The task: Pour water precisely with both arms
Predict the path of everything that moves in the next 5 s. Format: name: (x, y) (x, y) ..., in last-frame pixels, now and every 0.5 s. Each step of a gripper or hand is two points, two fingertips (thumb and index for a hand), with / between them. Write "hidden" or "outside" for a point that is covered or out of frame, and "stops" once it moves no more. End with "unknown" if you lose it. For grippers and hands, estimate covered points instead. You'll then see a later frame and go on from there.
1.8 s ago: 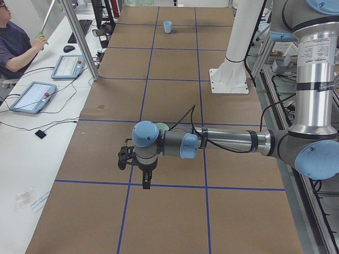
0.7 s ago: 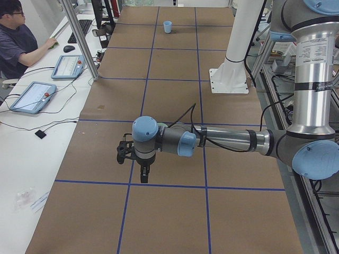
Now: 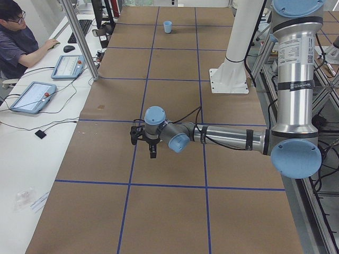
light green bowl: hidden (158, 132) (158, 132) (159, 130) (158, 114) (157, 93) (155, 73) (157, 74) (158, 75) stops
robot's left gripper: (153, 154)/(152, 140) (159, 147)/(159, 134) (161, 143)/(161, 132) (161, 138)/(161, 138) (159, 129)/(159, 129) (149, 95)/(149, 95) (158, 79)/(157, 79) (161, 80)/(161, 80) (162, 80)/(161, 79) (157, 78)/(154, 69) (152, 77)/(149, 67)

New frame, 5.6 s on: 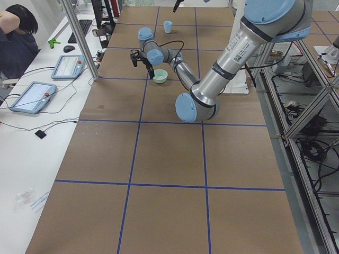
robot's right gripper: (175, 11)/(179, 5) (175, 21)/(179, 15) (173, 24)/(177, 18) (171, 28)/(175, 22) (170, 31)/(174, 25) (170, 31)/(174, 25) (169, 32)/(173, 26) (169, 31)/(173, 25) (167, 31)/(172, 25) stops

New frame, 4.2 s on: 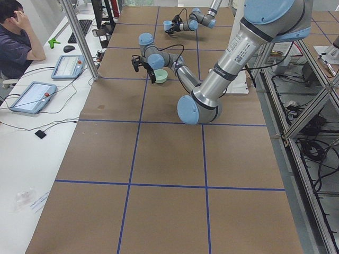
light blue cup: (167, 26) (167, 26) (166, 26) (164, 25) (161, 22) (157, 20) (153, 25) (151, 31) (154, 40) (158, 49) (162, 57)
human hand: (11, 19)/(14, 12) (13, 19)/(15, 12) (15, 19)/(15, 12) (16, 19)/(15, 12) (16, 19)/(15, 12) (22, 23)/(21, 17) (22, 24)/(19, 17) (20, 23)/(15, 16) (16, 24)/(13, 17) (13, 25)/(11, 18) (10, 26)/(9, 19)
robot's left gripper: (153, 84)/(150, 75) (153, 84)/(150, 75) (153, 84)/(150, 75) (153, 85)/(150, 75) (154, 84)/(150, 75) (152, 84)/(149, 75) (150, 85)/(146, 75) (146, 85)/(143, 75) (143, 91)/(141, 80) (143, 97)/(141, 86) (143, 101)/(142, 89)
robot's right gripper: (166, 31)/(171, 25) (166, 30)/(170, 24) (165, 30)/(170, 24) (163, 29)/(167, 25) (159, 26)/(162, 22) (156, 25)/(157, 21) (154, 28)/(153, 24) (153, 37)/(150, 34) (160, 49)/(155, 46) (166, 60)/(160, 57) (167, 64)/(161, 60)

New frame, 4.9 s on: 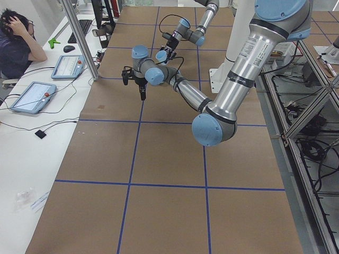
light blue cup: (162, 56) (164, 59) (166, 61) (166, 62) (165, 62) stops
robot's left gripper: (143, 100)/(142, 89) (144, 102)/(142, 91) (144, 106)/(144, 95) stops
robot's right gripper: (167, 63)/(161, 59) (168, 66)/(162, 62) (172, 68)/(166, 64) (173, 67)/(166, 63) (172, 67)/(165, 63) stops

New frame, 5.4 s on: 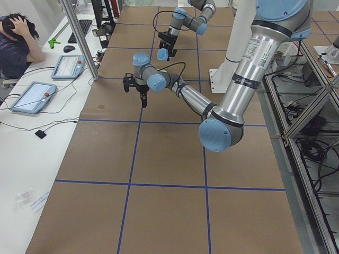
light blue cup: (163, 55) (160, 39) (162, 23) (166, 23) (170, 26) (175, 31) (179, 36) stops
human hand: (12, 30)/(10, 19) (12, 30)/(9, 20) (12, 31)/(9, 20) (17, 26)/(17, 18) (22, 25)/(23, 18) (26, 27)/(27, 21) (31, 30)/(31, 24) (23, 21)/(17, 13) (22, 21)/(15, 13) stops
robot's right gripper: (169, 58)/(163, 54) (164, 46)/(160, 41) (163, 30)/(162, 25) (163, 25)/(164, 20) (170, 31)/(170, 27) (176, 38)/(175, 33) (178, 41)/(178, 36) stops

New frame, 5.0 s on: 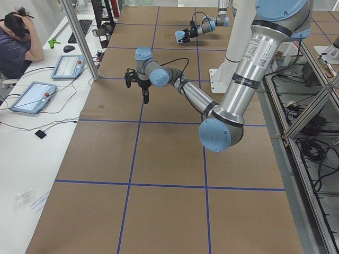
robot's left gripper: (146, 104)/(145, 92) (146, 103)/(145, 92) (146, 103)/(145, 92) (146, 104)/(145, 92) (146, 104)/(145, 93) (146, 104)/(145, 93) (147, 104)/(146, 92) (148, 102)/(146, 91) (148, 101)/(147, 90) (148, 98)/(147, 87) (153, 82)/(152, 71)
robot's right gripper: (179, 41)/(179, 36) (180, 42)/(179, 36) (180, 42)/(179, 35) (180, 41)/(179, 35) (180, 39)/(179, 33) (180, 38)/(179, 32) (181, 35)/(179, 29) (180, 32)/(178, 26) (173, 27)/(172, 21) (166, 21)/(165, 15) (162, 13)/(160, 7)

